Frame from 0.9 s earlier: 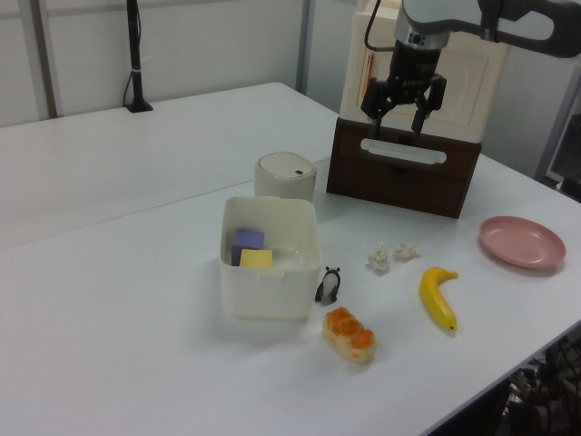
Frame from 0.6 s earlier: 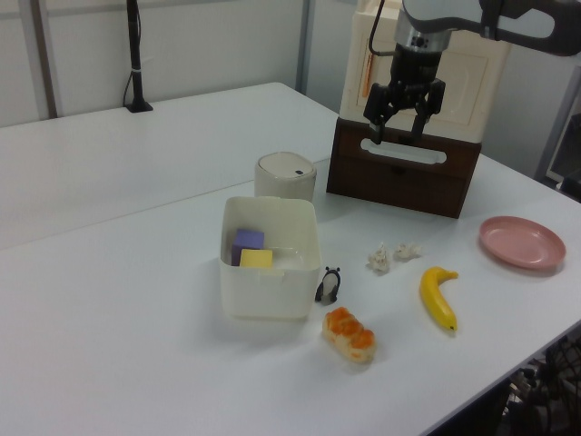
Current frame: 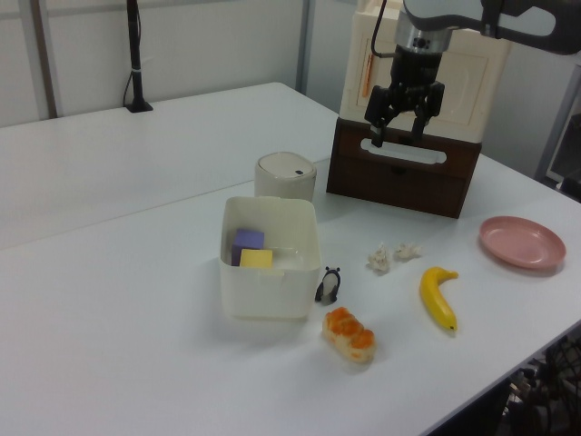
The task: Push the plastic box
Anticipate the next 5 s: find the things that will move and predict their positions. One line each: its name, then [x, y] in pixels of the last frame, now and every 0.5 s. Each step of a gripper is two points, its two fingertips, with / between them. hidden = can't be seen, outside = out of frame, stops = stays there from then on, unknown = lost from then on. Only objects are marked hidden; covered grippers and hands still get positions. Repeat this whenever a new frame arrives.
white plastic box: [270, 258] [270, 258] [270, 258] [270, 258] [270, 258] [270, 258] [265, 257] [251, 254] [235, 249] [227, 245] [220, 243]
purple cube: [248, 247] [248, 247] [248, 247] [248, 247] [248, 247] [248, 247] [246, 246] [241, 242] [231, 237] [226, 234] [221, 232]
yellow cube: [256, 267] [256, 267] [256, 267] [256, 267] [256, 267] [256, 267] [253, 266] [242, 262] [229, 257] [220, 253] [213, 250]
gripper: [414, 140]/[378, 146] [404, 155]/[383, 168] [369, 209]/[373, 232] [350, 237]/[353, 262] [345, 235]/[345, 261] [337, 238]/[335, 265] [332, 238]/[327, 266] [315, 236]/[307, 265] [298, 228]/[287, 257] [291, 229]/[276, 257] [288, 221]/[271, 248]

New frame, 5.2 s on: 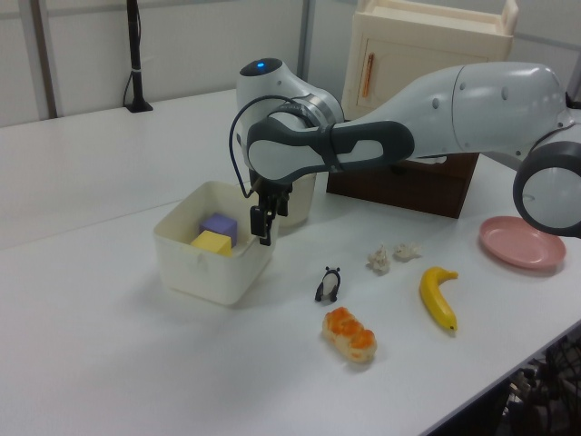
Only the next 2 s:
gripper: [284, 217]/[267, 244] [275, 214]/[259, 241] [330, 152]/[309, 177] [422, 115]/[386, 122] [429, 117]/[390, 122]

